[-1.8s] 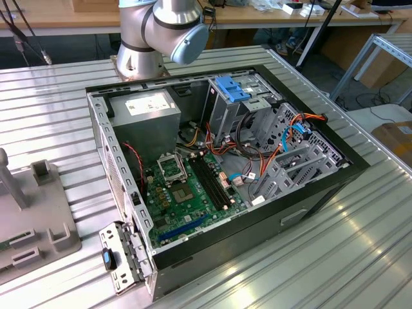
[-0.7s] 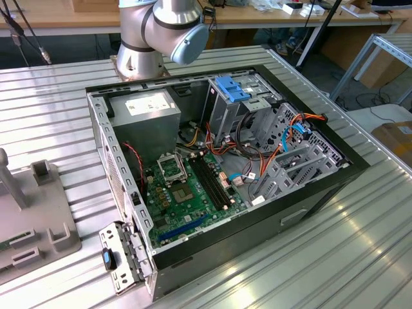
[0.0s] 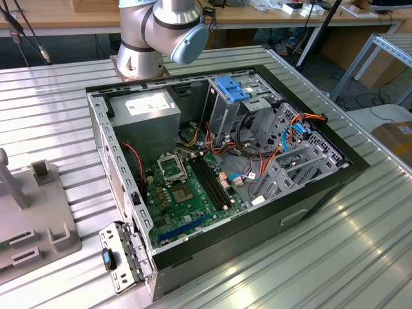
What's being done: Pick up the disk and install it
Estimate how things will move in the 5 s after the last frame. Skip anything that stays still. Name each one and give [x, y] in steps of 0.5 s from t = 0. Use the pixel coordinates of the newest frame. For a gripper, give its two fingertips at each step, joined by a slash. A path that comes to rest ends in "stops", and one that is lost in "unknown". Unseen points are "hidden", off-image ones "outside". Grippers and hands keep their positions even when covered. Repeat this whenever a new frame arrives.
hard disk in blue caddy: hidden hidden hidden hidden hidden hidden hidden hidden [4, 68] [14, 62] [24, 57]

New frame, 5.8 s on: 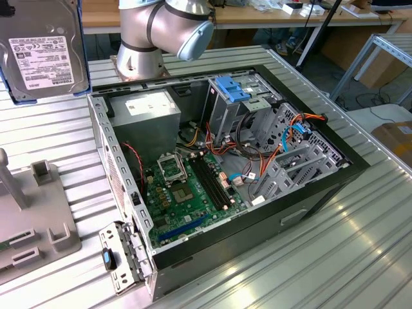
hard disk in blue caddy: [41, 47] [56, 45] [75, 43] [87, 42] [95, 42] [98, 41] [109, 41] [119, 40] [130, 39] [137, 38] [144, 38]
gripper: [1, 8]/[4, 19] [20, 7]/[24, 18] [43, 7]/[48, 17] [63, 6]/[68, 16] [71, 6]/[76, 16] [71, 6]/[77, 16] [81, 6]/[87, 16] [100, 5]/[106, 15] [110, 5]/[117, 15] [117, 5]/[124, 14] [125, 5]/[132, 14]

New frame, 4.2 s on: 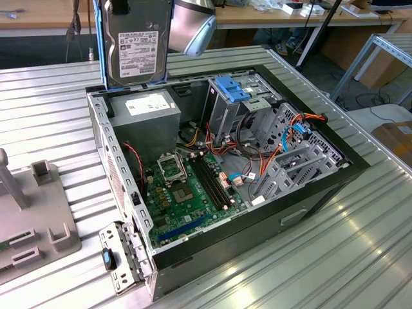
hard disk in blue caddy: [134, 39] [140, 38] [146, 38] [153, 37] [156, 37] [159, 37] [161, 37] [163, 38] [165, 40] [167, 42] [170, 46]
gripper: [114, 5]/[121, 15] [121, 5]/[128, 14] [127, 5]/[134, 14] [135, 5]/[142, 14] [141, 5]/[148, 14] [145, 5]/[153, 14] [145, 5]/[153, 13] [145, 5]/[153, 13] [146, 6]/[154, 15] [149, 10]/[157, 19] [154, 17]/[162, 26]

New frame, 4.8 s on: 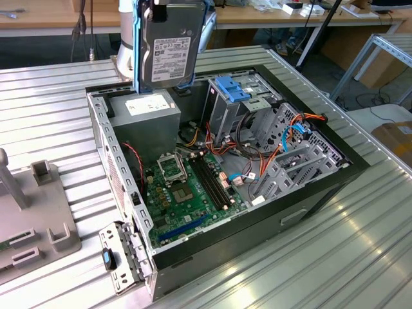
hard disk in blue caddy: [169, 44] [172, 48] [175, 53] [177, 58] [180, 62] [186, 71] [194, 83] [200, 90] [206, 96] [211, 102] [217, 108]
gripper: [151, 13]/[159, 22] [155, 18]/[163, 28] [158, 23]/[166, 33] [160, 25]/[168, 36] [162, 30]/[171, 40] [169, 39]/[178, 51] [178, 52]/[188, 64] [182, 60]/[193, 72] [187, 70]/[198, 83] [192, 80]/[203, 94] [200, 79]/[212, 93]

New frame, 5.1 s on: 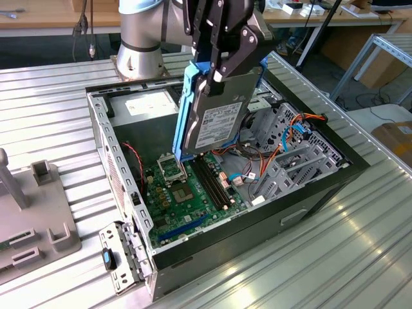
hard disk in blue caddy: [217, 108] [224, 108] [230, 112] [232, 115] [233, 115] [235, 115] [239, 115] [240, 114] [242, 114] [243, 113] [246, 113]
gripper: [204, 79]/[216, 92] [212, 78]/[223, 91] [218, 84]/[230, 97] [219, 85]/[231, 99] [219, 86]/[231, 99] [221, 85]/[232, 99] [225, 84]/[238, 98] [227, 84]/[239, 98] [228, 84]/[240, 97] [230, 84]/[242, 97] [232, 83]/[244, 97]

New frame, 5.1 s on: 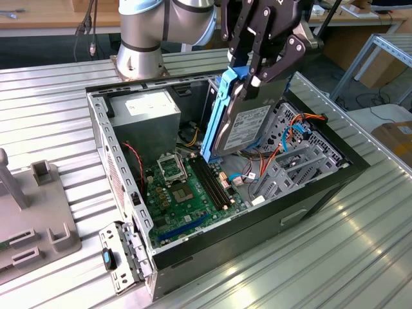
hard disk in blue caddy: [247, 113] [250, 112] [252, 111] [252, 111] [254, 111] [260, 111] [266, 115] [273, 120] [279, 126] [289, 125] [299, 122]
gripper: [234, 83]/[246, 96] [240, 82]/[252, 95] [241, 82]/[253, 95] [241, 82]/[253, 95] [243, 81]/[255, 94] [249, 80]/[262, 93] [257, 86]/[270, 99] [265, 95]/[279, 109] [270, 99]/[284, 113] [283, 96]/[297, 109] [309, 90]/[322, 103]

